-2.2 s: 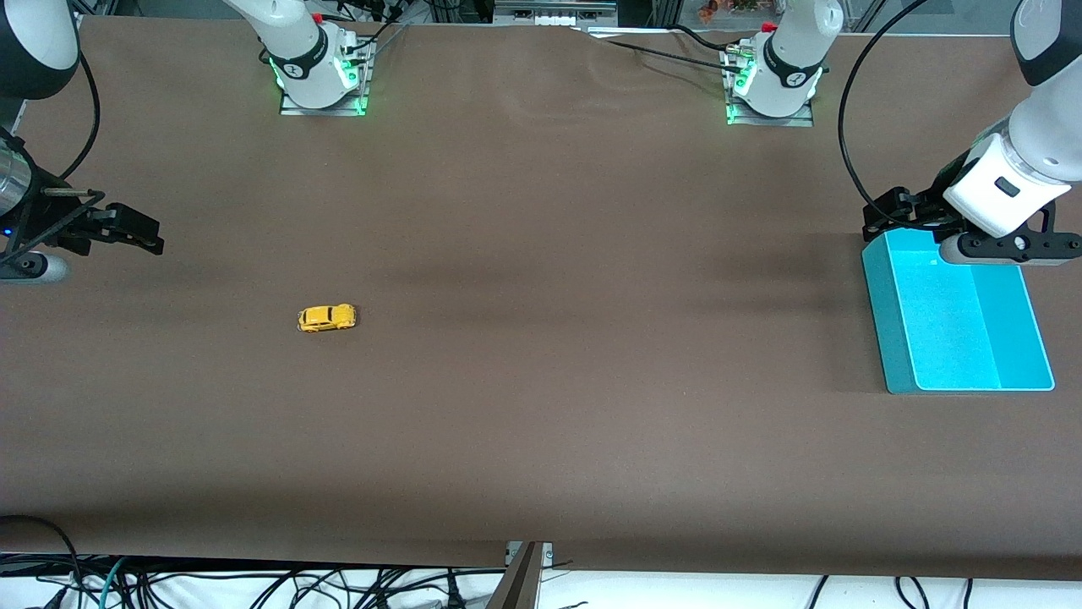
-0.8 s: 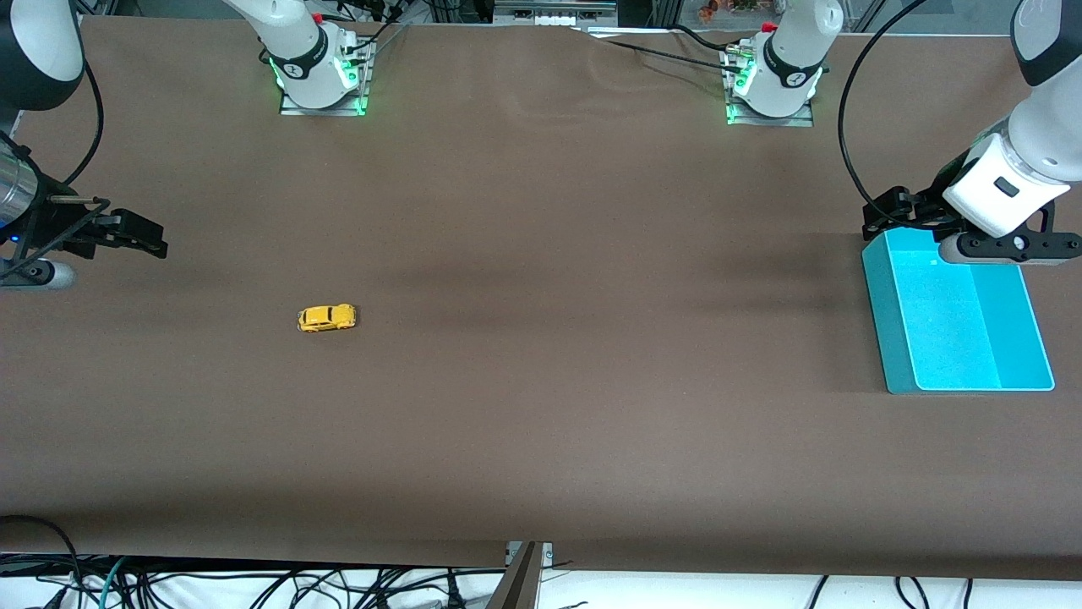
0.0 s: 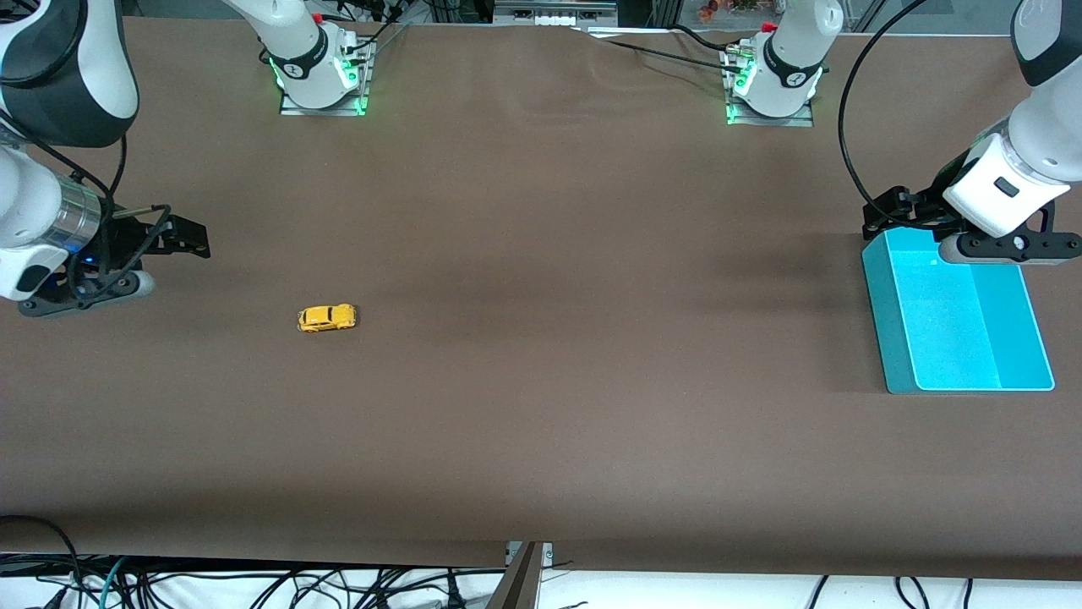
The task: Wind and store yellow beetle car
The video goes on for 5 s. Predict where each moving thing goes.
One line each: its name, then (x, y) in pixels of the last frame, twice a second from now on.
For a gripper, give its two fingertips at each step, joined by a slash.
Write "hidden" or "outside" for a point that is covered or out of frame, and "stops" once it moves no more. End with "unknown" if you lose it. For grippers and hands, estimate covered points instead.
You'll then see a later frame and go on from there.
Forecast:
yellow beetle toy car: (328, 318) (328, 318) (328, 318) (328, 318) (328, 318) (328, 318) (328, 318) (328, 318) (328, 318) (309, 319) (286, 319)
robot's right gripper: (142, 267)/(204, 252) (197, 307)/(240, 265) (257, 331)/(281, 283) (288, 336)/(301, 290) (303, 332)/(311, 289) (317, 330)/(322, 289) (322, 334)/(324, 293) (321, 333)/(323, 297) (323, 326)/(323, 308) (311, 328)/(312, 309) (280, 330)/(282, 311)

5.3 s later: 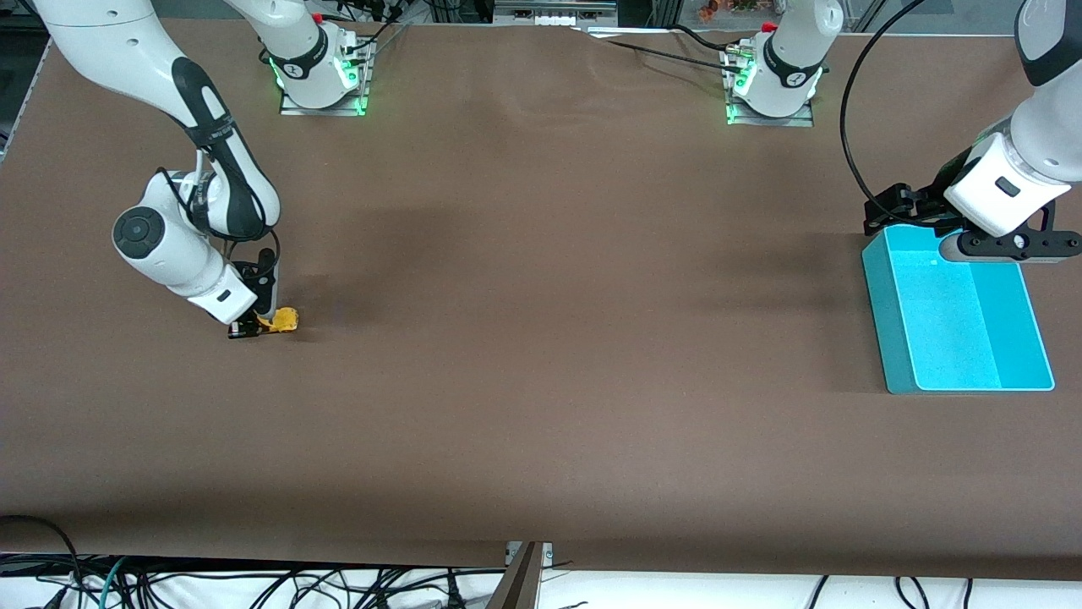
yellow beetle toy car: (270, 320) (255, 319) (274, 316) (358, 309) (448, 303) (485, 301) stops
robot's left gripper: (869, 229)/(933, 229) (869, 229)/(933, 229) (869, 229)/(933, 229) (869, 229)/(933, 230) (869, 229)/(933, 230) (868, 228)/(932, 229) (855, 217)/(919, 222) (701, 182)/(755, 209) (543, 226)/(581, 262) (484, 249)/(500, 292) (493, 256)/(495, 296)
robot's right gripper: (263, 329)/(264, 310) (241, 328)/(243, 308) (238, 338)/(240, 302) (201, 355)/(206, 307) (195, 354)/(208, 303) (175, 346)/(201, 295) (175, 340)/(206, 290) (156, 326)/(200, 284) (138, 328)/(189, 288) (104, 335)/(162, 294) (96, 338)/(156, 297)

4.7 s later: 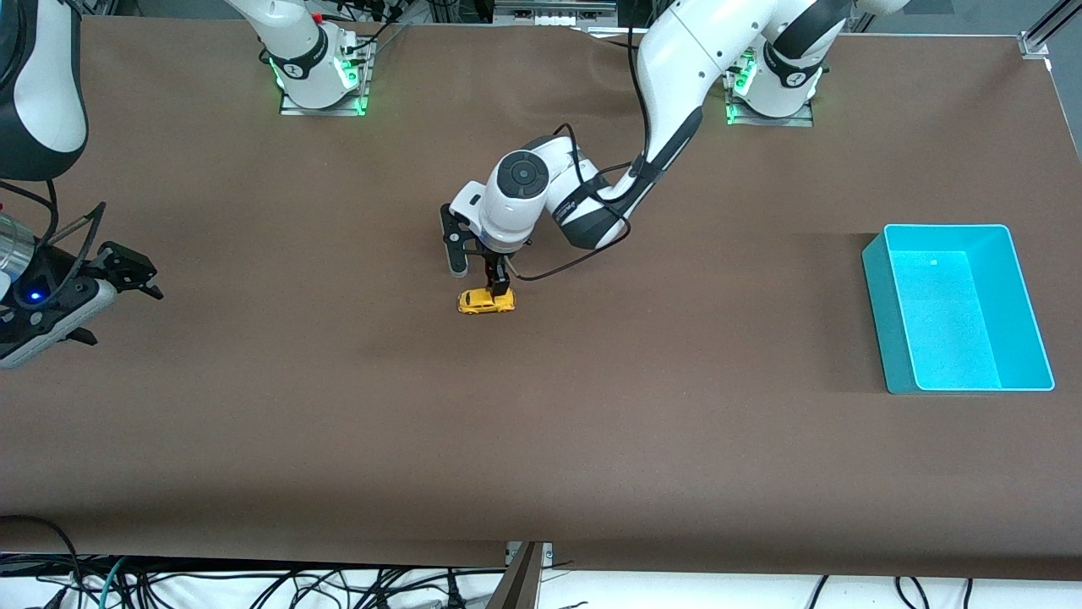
yellow beetle toy car: (485, 301) (485, 301) (485, 301) (506, 305) (599, 320) (693, 336) (809, 342) (911, 331) (943, 324) (929, 319) (926, 318)
robot's left gripper: (482, 245)/(491, 286) (493, 266)/(493, 307) (491, 274)/(491, 313) (487, 287)/(488, 308) (513, 284)/(519, 309) (669, 293)/(683, 319) (816, 322)/(826, 348) (934, 313)/(940, 340) (954, 308)/(956, 333) (945, 304)/(945, 334) (953, 296)/(954, 342)
robot's right gripper: (96, 337)/(156, 295) (95, 334)/(159, 301) (95, 330)/(161, 304) (95, 330)/(161, 304) (95, 328)/(161, 306) (100, 318)/(165, 305) (84, 291)/(152, 286) (82, 271)/(150, 266) stops

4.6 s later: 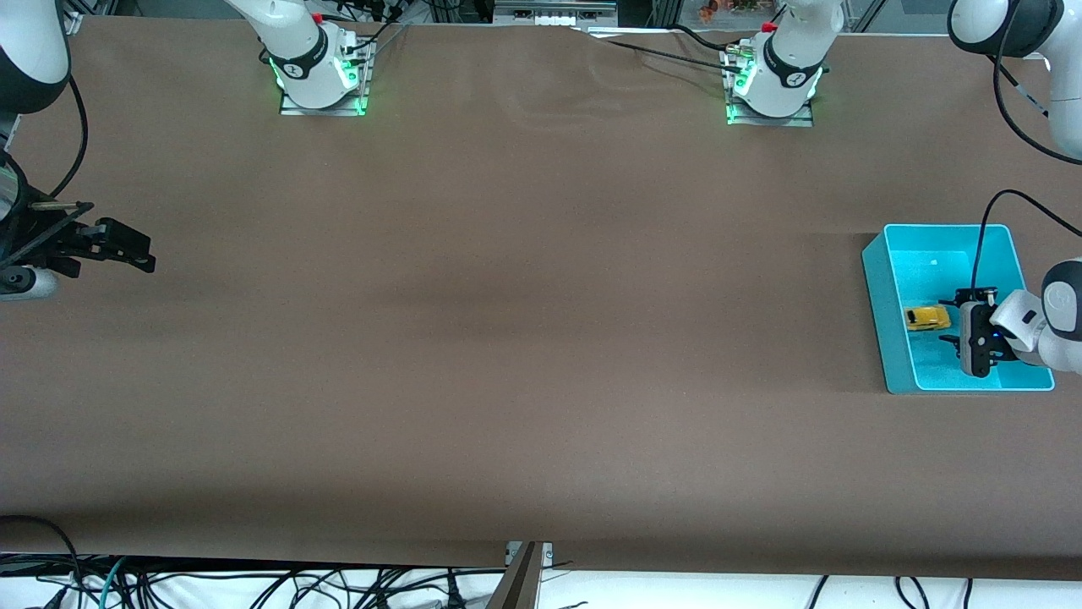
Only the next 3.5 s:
robot's left gripper: (944, 303)/(945, 335) (956, 295)/(957, 342) (948, 263)/(959, 318) (917, 237)/(953, 289) (881, 217)/(947, 245) (880, 234)/(941, 240) (879, 231)/(940, 237) (891, 233)/(954, 237)

